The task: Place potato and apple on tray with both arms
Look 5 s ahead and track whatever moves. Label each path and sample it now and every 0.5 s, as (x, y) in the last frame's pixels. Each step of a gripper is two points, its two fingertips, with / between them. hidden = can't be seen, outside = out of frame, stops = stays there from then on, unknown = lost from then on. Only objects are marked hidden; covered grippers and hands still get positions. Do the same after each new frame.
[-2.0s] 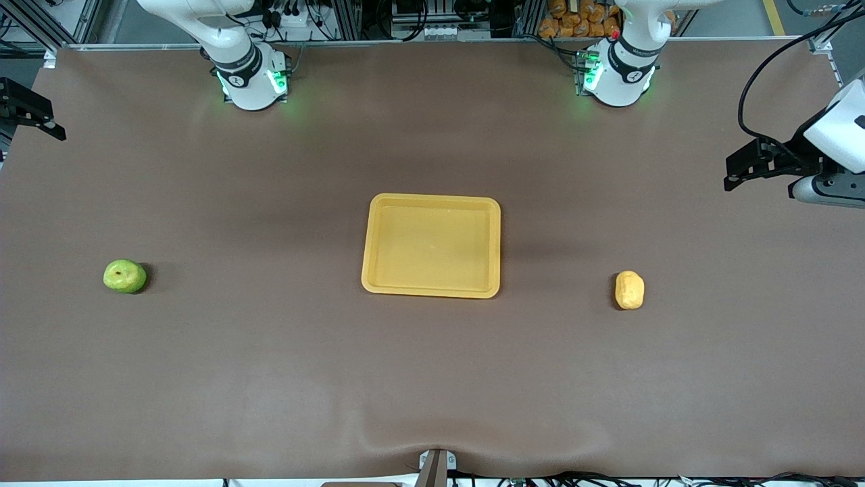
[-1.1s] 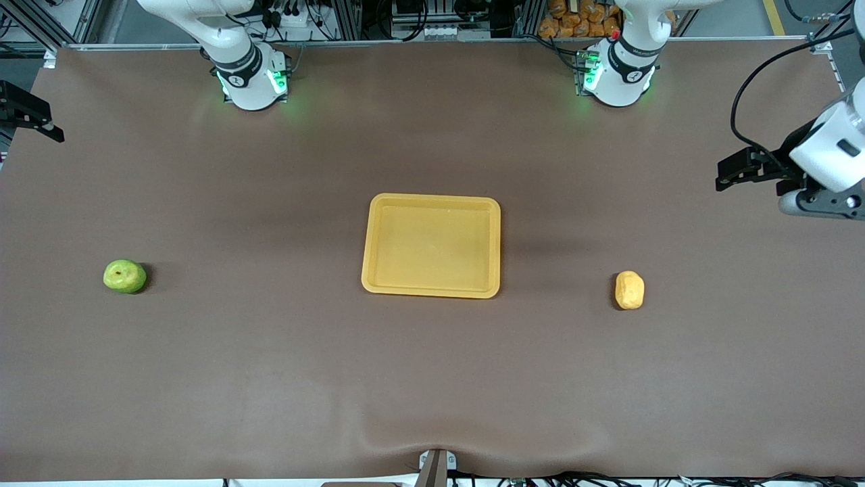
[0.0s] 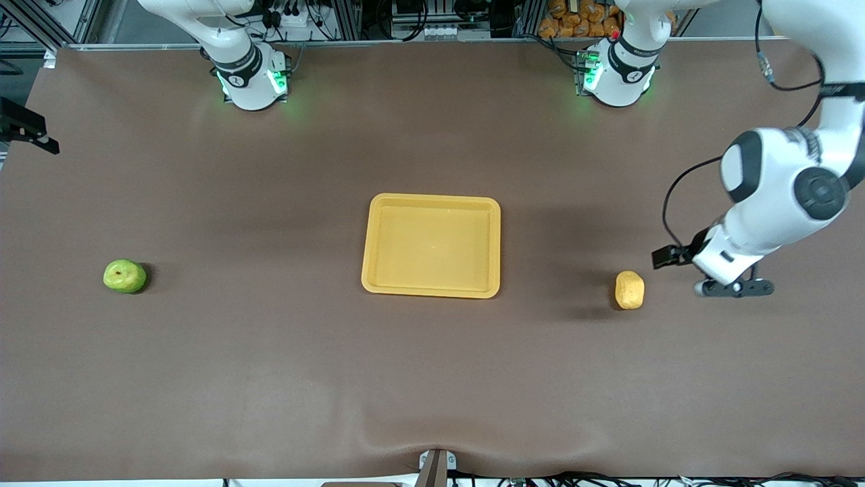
yellow potato: (629, 289) (629, 289) (629, 289) (629, 290) (655, 311) (608, 286) hidden hidden hidden hidden hidden
robot's left gripper: (657, 270)/(698, 269) (633, 290)/(669, 285) (621, 293)/(657, 289) (622, 295)/(645, 292) (644, 314)/(667, 310) (614, 292)/(638, 286) (522, 261)/(546, 255) (464, 252)/(487, 251) (461, 243)/(483, 243) (470, 241)/(491, 241) (471, 244)/(497, 243)
robot's right gripper: outside/(57, 151) (10, 196)/(66, 180) (13, 215)/(66, 201) (39, 243)/(85, 233) (58, 263)/(98, 256) (79, 274)/(116, 269) (93, 281)/(129, 275) (99, 281)/(134, 274) (102, 275)/(134, 269) stops

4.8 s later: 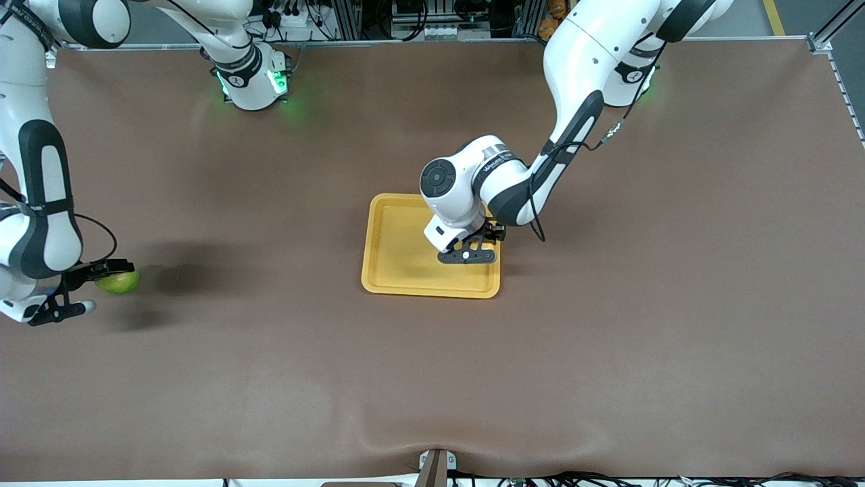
green apple: (116, 277) (118, 279) (158, 276) (198, 273) (239, 270) (294, 261) (344, 261) (378, 259) (387, 252) hidden hidden
robot's left gripper: (473, 243)/(493, 243) (466, 243)/(501, 242) (487, 260)/(525, 254) (631, 302)/(675, 290) (681, 294)/(729, 289) (695, 250)/(743, 244) (737, 219)/(792, 215) (741, 199)/(800, 196) (740, 169)/(800, 172) (743, 157)/(803, 162) (739, 154)/(799, 159)
robot's right gripper: (99, 275)/(129, 268) (101, 278)/(131, 268) (117, 276)/(150, 266) (164, 273)/(199, 267) (222, 263)/(259, 263) (277, 249)/(314, 251) (332, 256)/(367, 260) (368, 255)/(400, 259) (373, 245)/(405, 249) stops

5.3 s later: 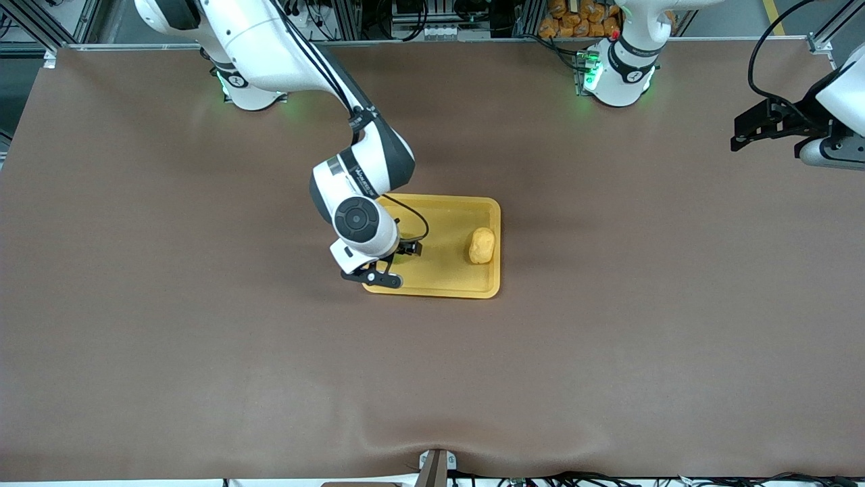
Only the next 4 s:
robot's left gripper: (736, 153)/(796, 159) (738, 152)/(799, 160) (736, 155)/(796, 161) (733, 166)/(793, 172) (730, 174)/(789, 180) stops
robot's right gripper: (373, 244)/(409, 250) (338, 253)/(377, 263) (297, 266)/(338, 280) (219, 261)/(258, 281) (110, 238)/(156, 251) (44, 197)/(97, 201) (21, 161)/(77, 163) (20, 159)/(84, 158) unknown

